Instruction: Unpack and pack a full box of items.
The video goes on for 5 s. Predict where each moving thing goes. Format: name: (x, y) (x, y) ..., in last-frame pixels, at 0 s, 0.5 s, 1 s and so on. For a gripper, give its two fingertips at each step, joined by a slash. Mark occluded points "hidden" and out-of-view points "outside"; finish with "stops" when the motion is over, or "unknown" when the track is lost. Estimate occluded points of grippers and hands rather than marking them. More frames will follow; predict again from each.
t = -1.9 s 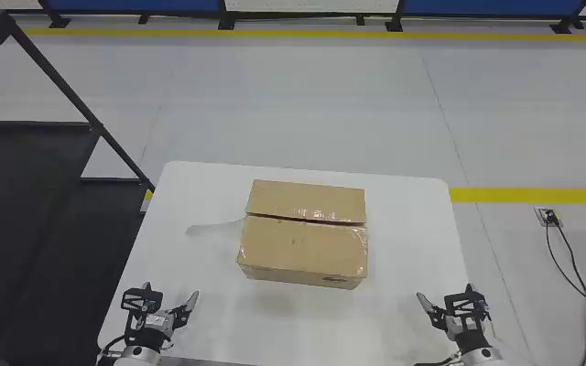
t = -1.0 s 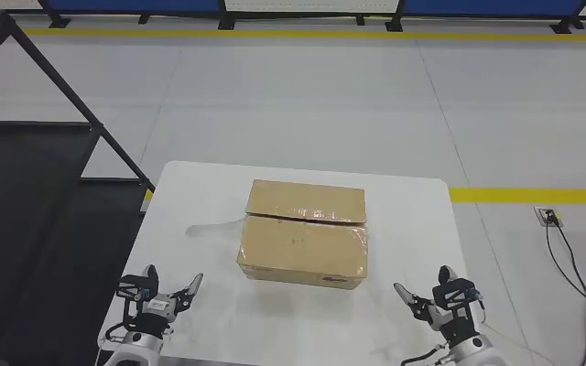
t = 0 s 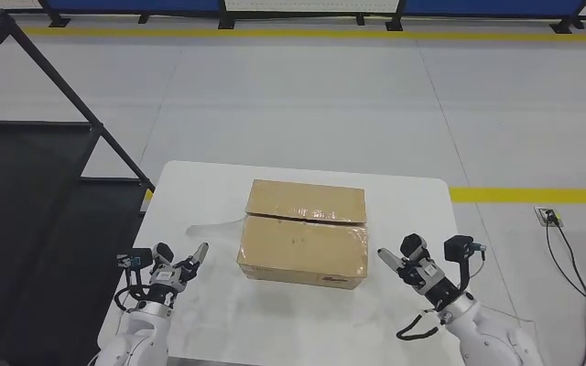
robot's left gripper: (161, 246)/(208, 245) (171, 235)/(213, 230) (174, 234)/(216, 229) (189, 231)/(230, 234) (209, 250)/(248, 273) (212, 260)/(251, 287) stops
robot's right gripper: (378, 252)/(408, 238) (363, 236)/(381, 226) (375, 240)/(367, 225) (380, 285)/(365, 251) (358, 332)/(354, 284) (370, 276)/(360, 257) (366, 258)/(356, 250) (351, 215)/(351, 227) (356, 179)/(355, 190) (351, 180)/(351, 190) (339, 152)/(345, 170)

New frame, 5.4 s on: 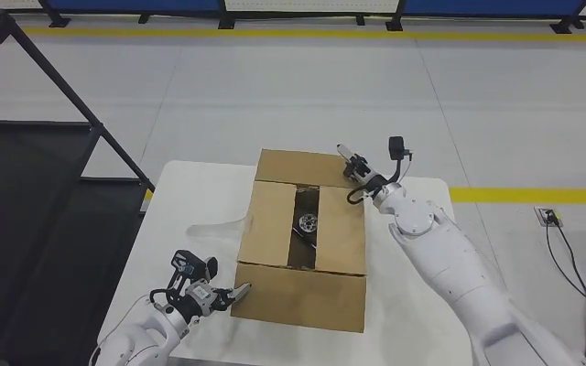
robot's left gripper: (212, 260)/(251, 287) (212, 260)/(251, 287) (202, 254)/(242, 276) (189, 246)/(230, 252) (205, 245)/(245, 255) (204, 247)/(245, 258) (190, 246)/(231, 265) (207, 242)/(252, 269) (210, 234)/(255, 256) (198, 228)/(243, 241) (167, 241)/(209, 242)
robot's right gripper: (338, 145)/(350, 167) (328, 153)/(343, 175) (311, 158)/(315, 176) (293, 187)/(302, 202) (285, 196)/(300, 214) (279, 200)/(293, 222) (280, 184)/(284, 208) (265, 176)/(269, 196) (259, 182)/(261, 200) (256, 187)/(258, 203) (280, 181)/(274, 191)

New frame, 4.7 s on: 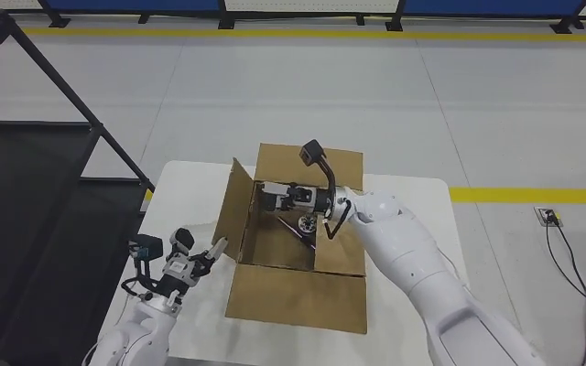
robot's left gripper: (183, 231)/(227, 240) (164, 248)/(206, 247) (171, 252)/(213, 254) (158, 234)/(204, 237) (167, 214)/(212, 231) (256, 219)/(295, 242) (267, 221)/(303, 240) (301, 239)/(334, 243) (324, 232)/(357, 239) (356, 228)/(394, 248) (377, 241)/(415, 260)
robot's right gripper: (265, 185)/(263, 198) (288, 182)/(282, 190) (307, 185)/(296, 189) (313, 188)/(301, 192) (323, 194)/(314, 191) (386, 197)/(373, 195) (397, 199)/(382, 198) (416, 202)/(397, 199) (440, 207)/(416, 205) (479, 203)/(445, 197) (534, 218)/(486, 205)

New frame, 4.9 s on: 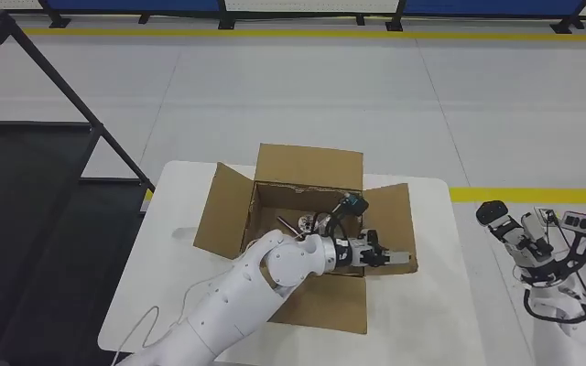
small clear bottle with white cap: (326, 230) (326, 230) (326, 230) (326, 230) (326, 230) (326, 230) (326, 230) (326, 230) (330, 220) (336, 208) (406, 208)
robot's left gripper: (374, 239)/(412, 259) (380, 246)/(419, 265) (382, 235)/(419, 252) (336, 195)/(368, 211) (231, 202)/(255, 210) (205, 210)/(222, 216) (196, 210)/(205, 207) (194, 211)/(197, 208) (196, 213)/(201, 211) (215, 215)/(227, 215) (220, 215)/(232, 216)
robot's right gripper: (532, 216)/(484, 203) (532, 218)/(484, 205) (527, 211)/(481, 199) (479, 193)/(449, 182) (373, 199)/(380, 183) (341, 205)/(361, 188) (311, 243)/(341, 210) (309, 242)/(342, 213) (318, 226)/(325, 220) (333, 205)/(342, 199) (417, 189)/(429, 187)

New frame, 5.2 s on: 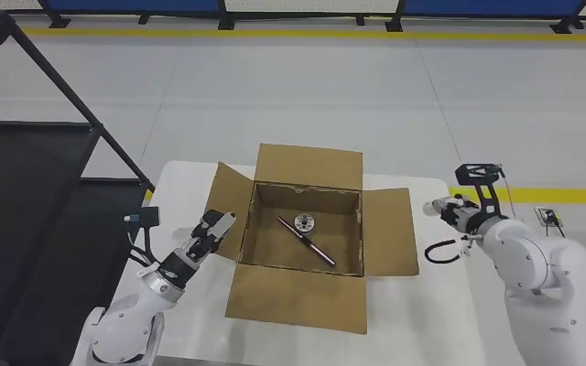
small clear bottle with white cap: (434, 208) (439, 234) (435, 238) (435, 238) hidden hidden hidden (435, 238) hidden hidden hidden
round silver metal part: (304, 223) (304, 223) (304, 223) (304, 223) (304, 223) (304, 223) (304, 223) (304, 223) (331, 217) (359, 211) (393, 223)
robot's left gripper: (220, 215)/(232, 216) (220, 215)/(232, 216) (220, 215)/(232, 216) (219, 215)/(231, 216) (193, 213)/(201, 209) stops
robot's right gripper: (437, 202)/(448, 202) (433, 229)/(443, 229) (418, 228)/(461, 229) (398, 186)/(456, 177) (308, 234)/(341, 198) (289, 238)/(323, 210) (283, 236)/(319, 213) (292, 226)/(308, 217) (285, 214)/(299, 204) (298, 211)/(314, 200) (403, 215)/(426, 211)

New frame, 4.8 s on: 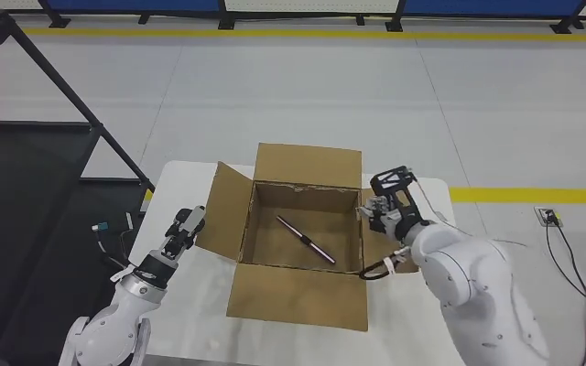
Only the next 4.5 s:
round silver metal part: (375, 208) (421, 246) (437, 268) (433, 272) (431, 276) (430, 276) (430, 276) hidden (430, 276) (430, 276)
robot's left gripper: (194, 213)/(202, 209) (194, 213)/(202, 209) (194, 213)/(202, 209) (194, 213)/(202, 209) (194, 213)/(202, 209) (194, 213)/(202, 209) (165, 212)/(167, 205) (152, 217)/(150, 210) stops
robot's right gripper: (361, 208)/(382, 200) (429, 244)/(452, 243) (424, 267)/(444, 269) (422, 268)/(442, 271) (418, 267)/(454, 273) (433, 225)/(494, 232) (315, 224)/(357, 187) (281, 248)/(309, 215) (292, 246)/(310, 228) (296, 245)/(311, 232)

